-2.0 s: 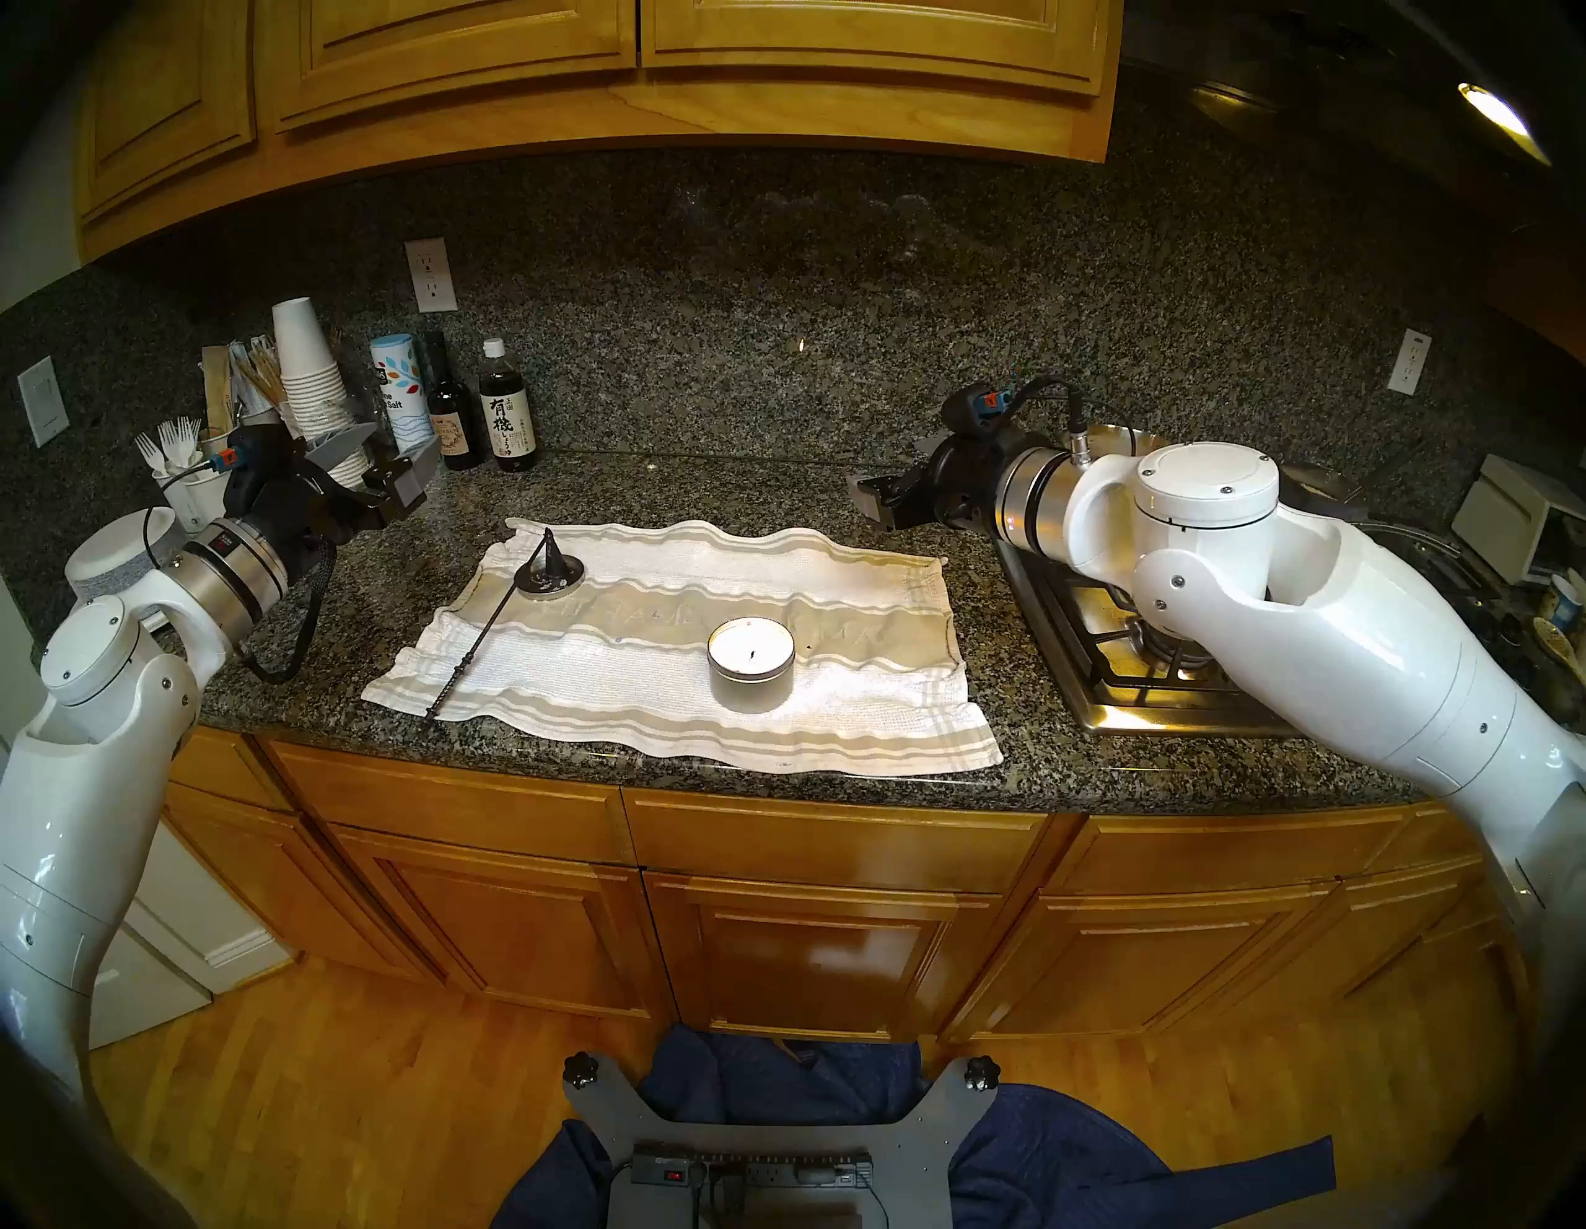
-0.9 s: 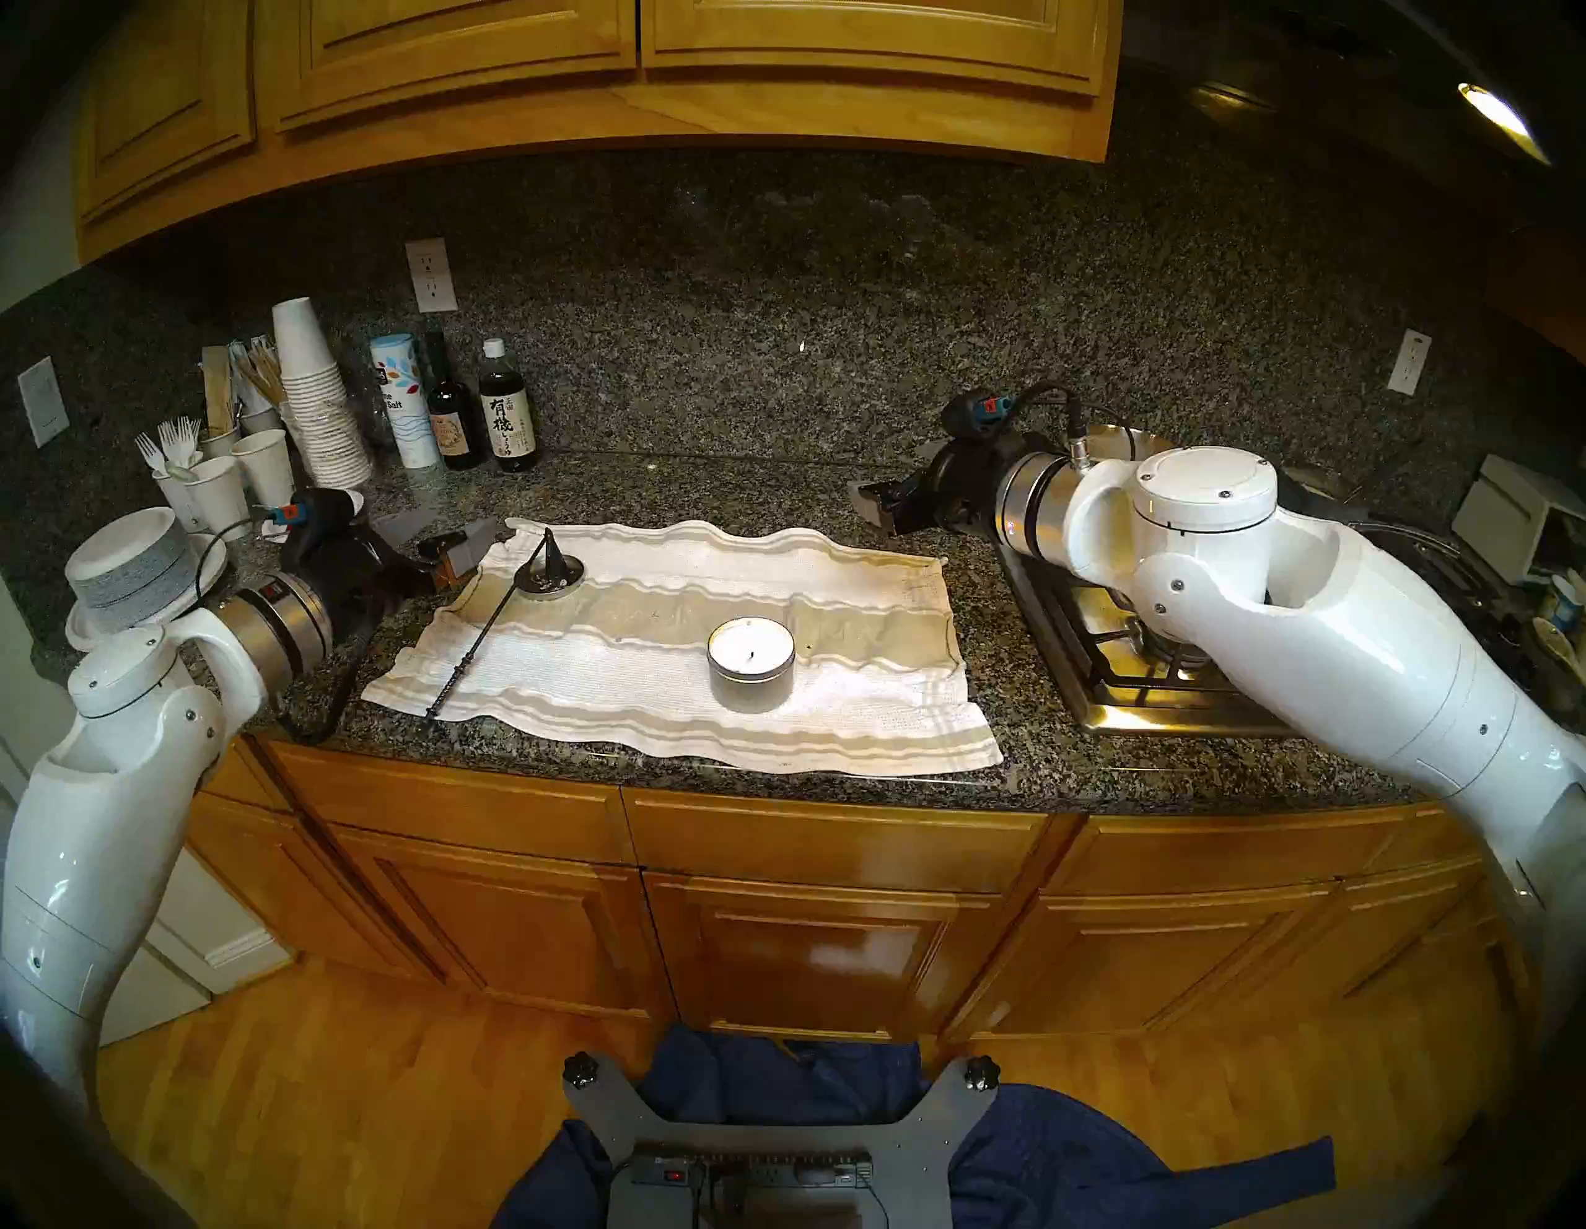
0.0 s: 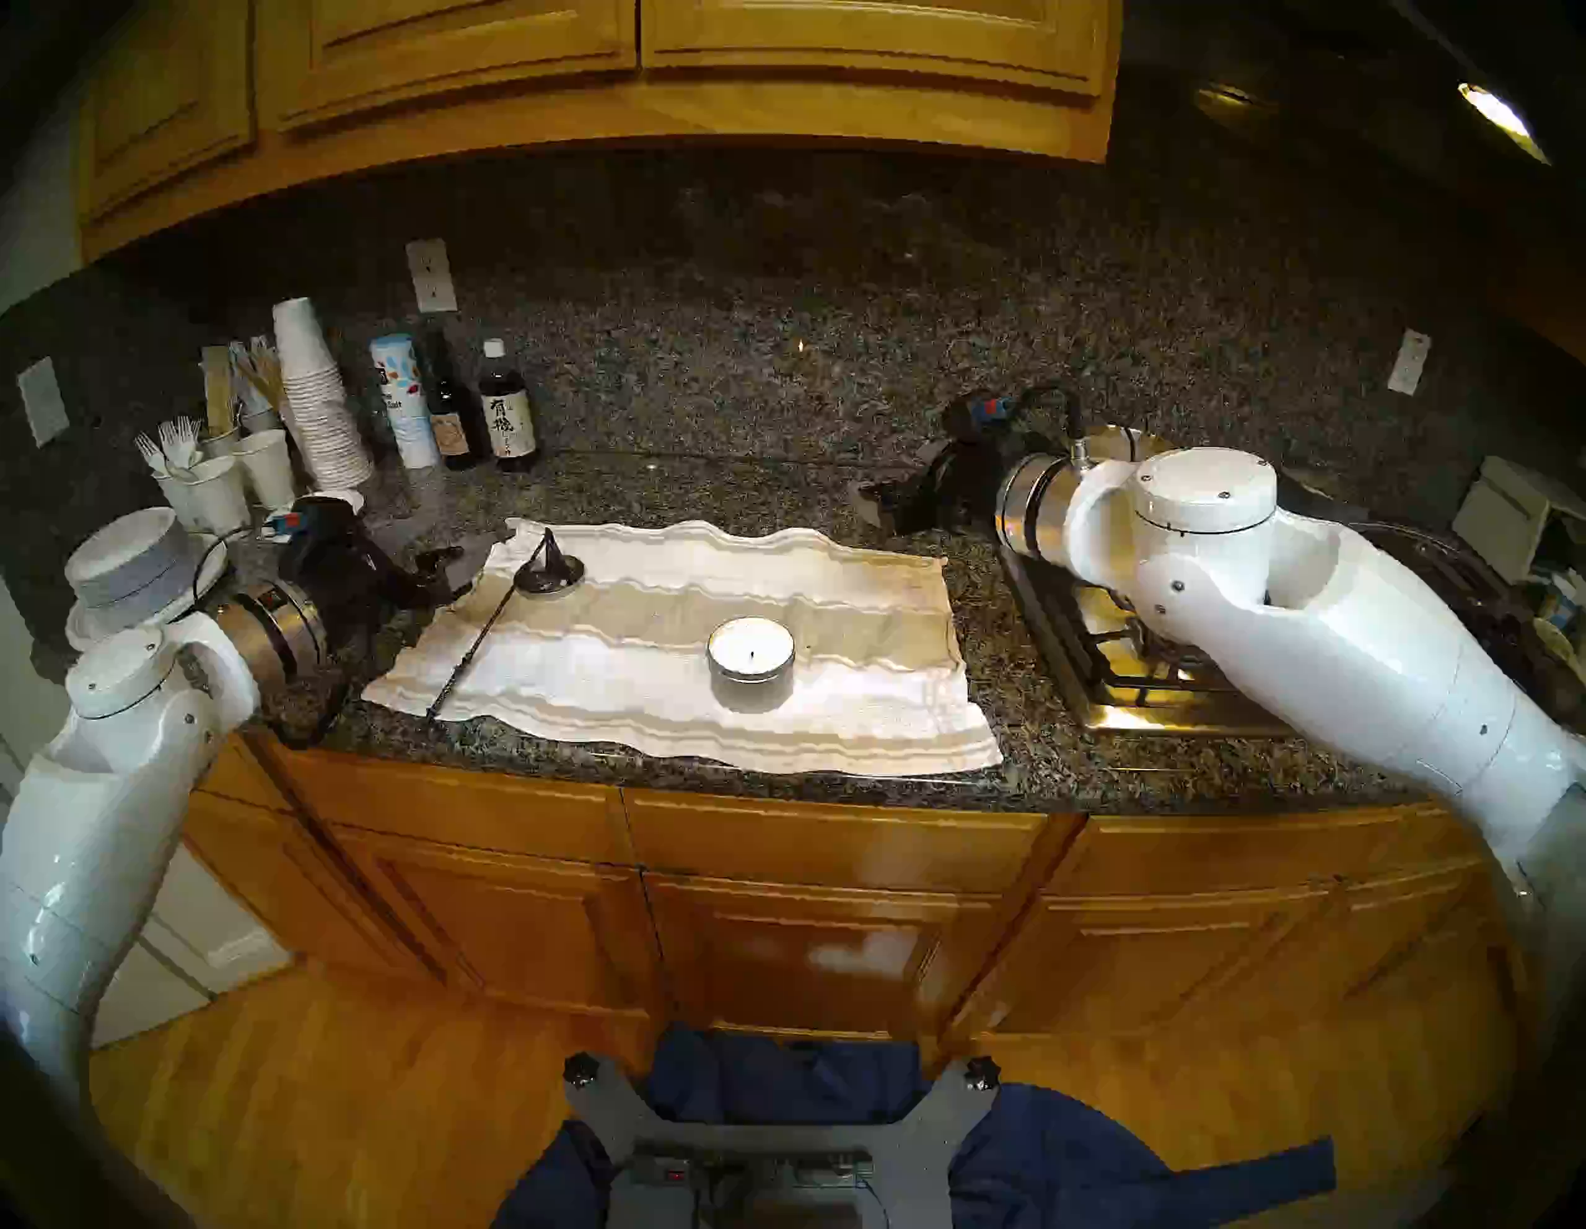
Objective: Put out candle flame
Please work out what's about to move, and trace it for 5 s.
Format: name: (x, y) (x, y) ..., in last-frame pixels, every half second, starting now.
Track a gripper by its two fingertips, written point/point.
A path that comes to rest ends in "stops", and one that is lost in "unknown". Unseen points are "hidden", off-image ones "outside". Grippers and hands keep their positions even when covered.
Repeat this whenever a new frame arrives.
black long-handled candle snuffer: (501, 612) (501, 612) (501, 612) (501, 612) (501, 612) (501, 612) (499, 612) (494, 602) (489, 542) (524, 536) (576, 567)
left gripper: (483, 553)/(426, 538) (515, 592)/(461, 582) (523, 611)/(467, 593) (528, 616)/(476, 596) (524, 610)/(487, 594) (515, 616)/(496, 605) (511, 613)/(498, 605) (509, 594)/(496, 589) (504, 536)/(492, 529) (537, 531)/(526, 523) (589, 566)/(579, 557)

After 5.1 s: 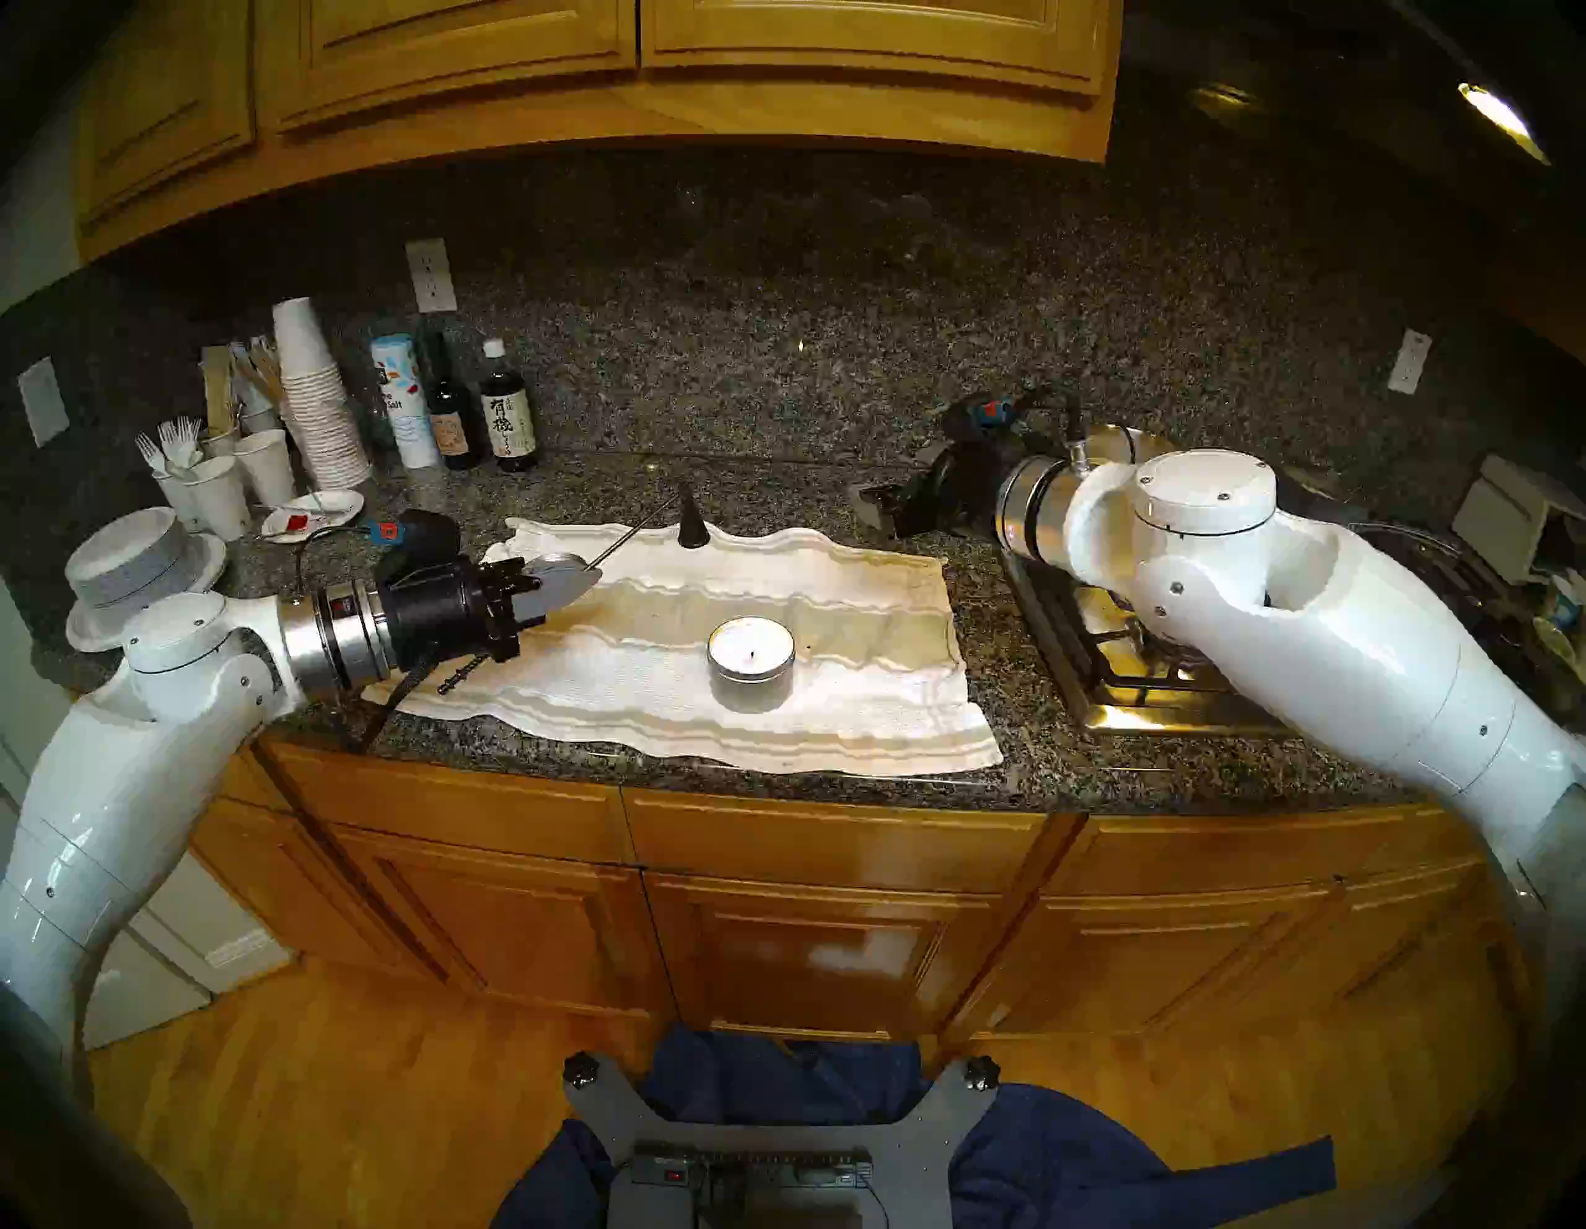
black long-handled candle snuffer: (587, 575) (608, 598) (622, 617) (632, 642) (637, 659) (640, 668) (644, 677) (644, 679) (644, 679) (642, 671) (627, 643)
left gripper: (600, 575)/(590, 565) (620, 600)/(610, 592) (632, 622)/(622, 614) (642, 647)/(632, 639) (649, 662)/(639, 654) (652, 671)/(642, 663) (654, 680)/(644, 672) (654, 681)/(644, 674) (656, 681)/(646, 674) (655, 674)/(645, 667) (640, 647)/(630, 640)

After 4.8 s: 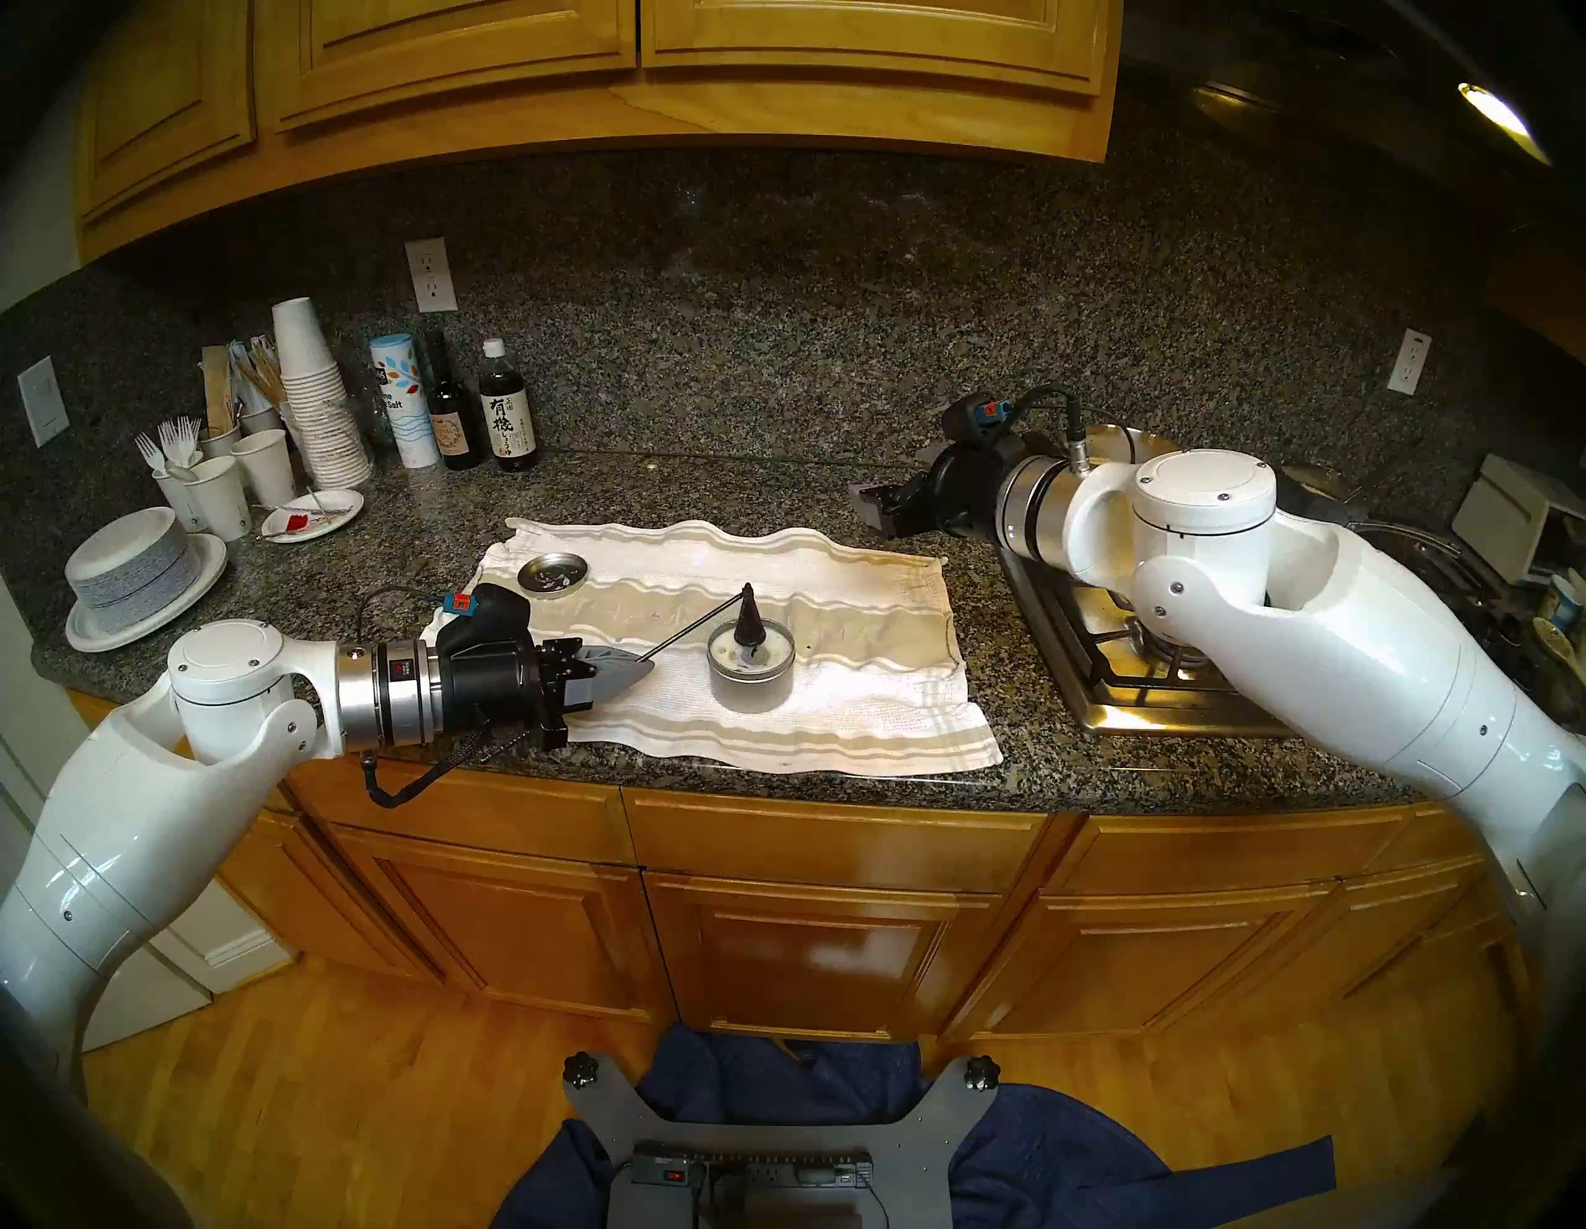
black long-handled candle snuffer: (639, 659) (609, 618) (578, 583) (543, 571) (512, 565) (492, 579) (489, 589) (490, 598) stops
left gripper: (652, 664)/(642, 657) (621, 621)/(612, 614) (591, 584)/(581, 577) (560, 569)/(550, 562) (531, 560)/(521, 553) (508, 575)/(498, 567) (503, 586)/(492, 578) (503, 597)/(492, 589) (503, 607)/(491, 600) (512, 602)/(471, 583) (516, 546)/(458, 521)

